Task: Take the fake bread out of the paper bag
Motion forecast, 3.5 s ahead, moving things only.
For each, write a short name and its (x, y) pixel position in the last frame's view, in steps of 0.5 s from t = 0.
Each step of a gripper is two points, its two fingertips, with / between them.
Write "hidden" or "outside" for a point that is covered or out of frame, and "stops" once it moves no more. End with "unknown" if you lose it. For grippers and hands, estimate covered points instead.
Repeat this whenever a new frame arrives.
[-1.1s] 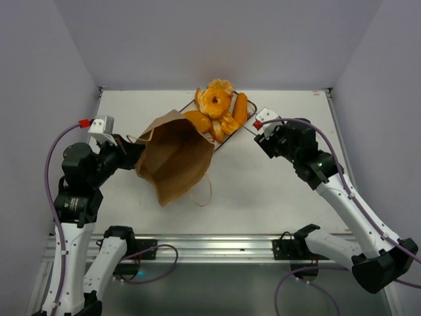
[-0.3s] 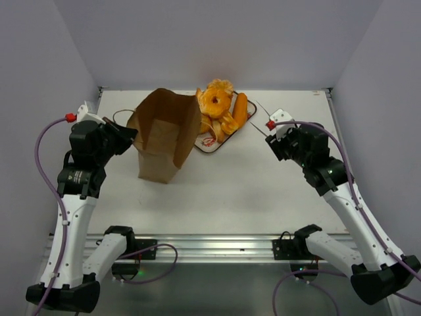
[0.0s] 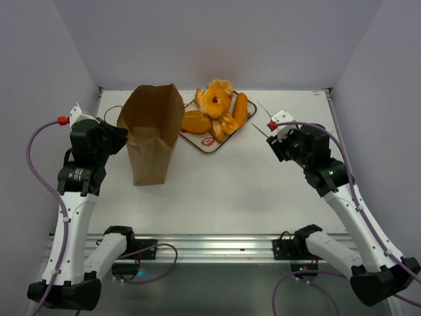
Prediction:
brown paper bag: (151, 133) (142, 135) (137, 136) stops
metal tongs: (274, 130) (272, 131) (273, 139) (275, 155) (270, 164) (269, 167) stops
robot's left gripper: (125, 130)/(125, 130) (115, 143)/(124, 135) (105, 138)/(124, 124) (122, 133)/(144, 132) (133, 145)/(153, 147) (137, 146)/(156, 150) (127, 162)/(148, 172) (124, 168)/(145, 174)
robot's right gripper: (273, 144)/(284, 135) (274, 145)/(285, 136) (272, 149)/(282, 142) (271, 164)/(280, 159) (269, 170)/(282, 163) (273, 164)/(291, 153) (285, 162)/(310, 156) (290, 159)/(316, 152)

